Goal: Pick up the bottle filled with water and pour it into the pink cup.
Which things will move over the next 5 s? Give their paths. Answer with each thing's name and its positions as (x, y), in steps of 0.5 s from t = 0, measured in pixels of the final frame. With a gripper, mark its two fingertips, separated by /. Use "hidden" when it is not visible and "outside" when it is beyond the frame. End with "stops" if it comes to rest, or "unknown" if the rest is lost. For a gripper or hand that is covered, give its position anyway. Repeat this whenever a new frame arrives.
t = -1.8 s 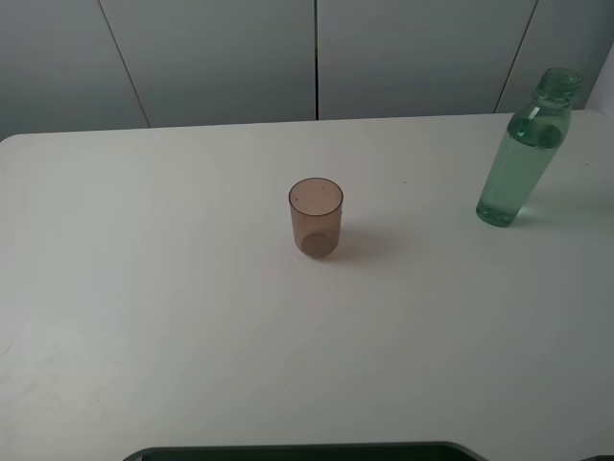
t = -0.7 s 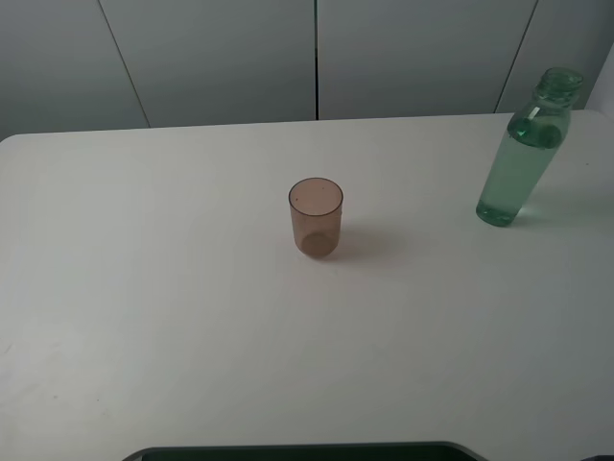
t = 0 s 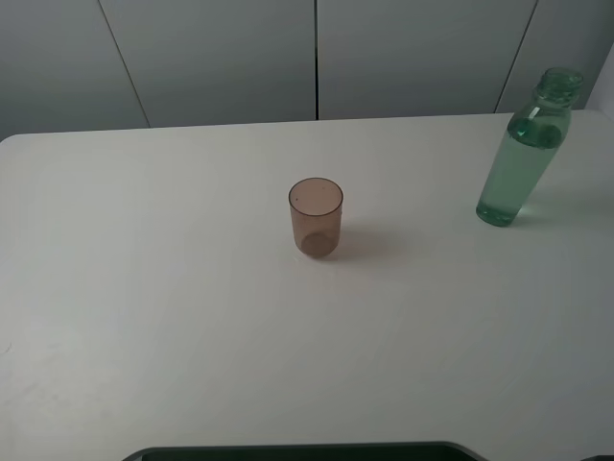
green transparent bottle: (527, 149) (527, 149) (527, 149) (527, 149) (527, 149) (527, 149) (527, 149) (520, 140) (507, 124) (494, 108) (470, 109)
black robot gripper: outside outside outside outside (513, 150)/(600, 144) (502, 148)/(586, 142) (487, 145)/(569, 139) (474, 138)/(553, 131) (463, 128)/(539, 120) (452, 117)/(525, 108) (431, 125)/(498, 106)

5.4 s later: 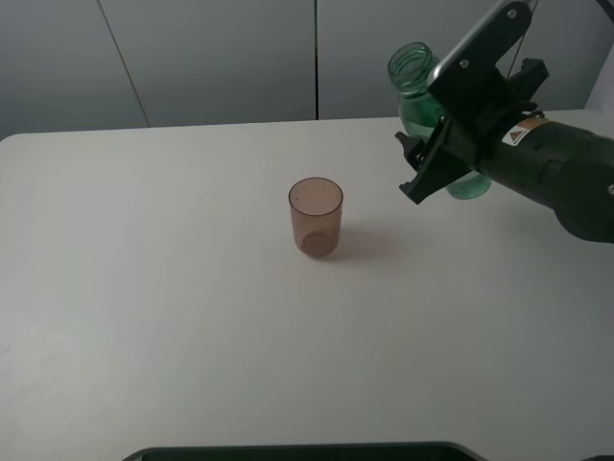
green transparent bottle: (440, 123) (416, 128) (406, 130) (411, 123) (420, 119) (424, 117) (426, 115) stops
black robot gripper: (405, 147)/(464, 112) (386, 157)/(423, 102) (383, 169)/(404, 98) (392, 170)/(401, 93) (401, 169)/(403, 91) (406, 169)/(404, 90) (408, 169)/(403, 90) (411, 168)/(403, 90) stops

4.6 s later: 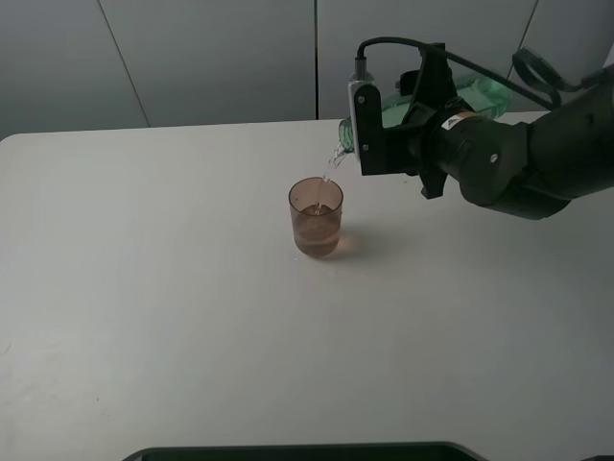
green transparent bottle: (429, 112) (430, 112) (430, 112) (429, 110) (443, 85) (497, 56) (546, 82) (551, 103) (556, 125) (558, 139) (557, 139)
black robot gripper: (413, 166)/(403, 87) (413, 166)/(403, 87) (413, 165)/(404, 87) (405, 159)/(413, 83) (409, 115)/(453, 65) (457, 60)/(531, 50) (503, 76)/(580, 70) (507, 94)/(583, 89) (510, 112)/(586, 108) (517, 112)/(602, 108) (560, 38)/(612, 37)

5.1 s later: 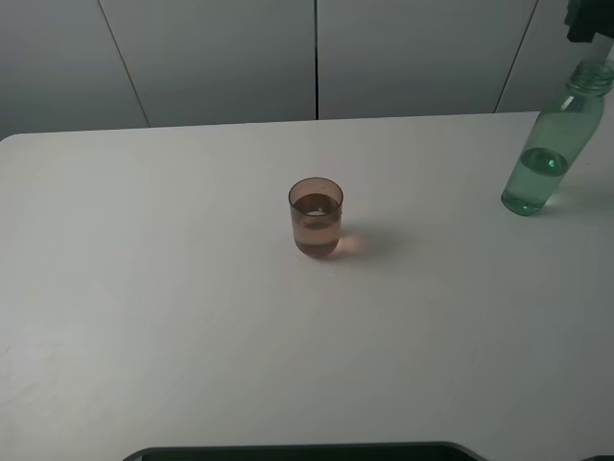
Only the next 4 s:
black robot gripper: (572, 17)/(612, 17) (600, 94)/(612, 94) outside outside outside outside outside outside outside

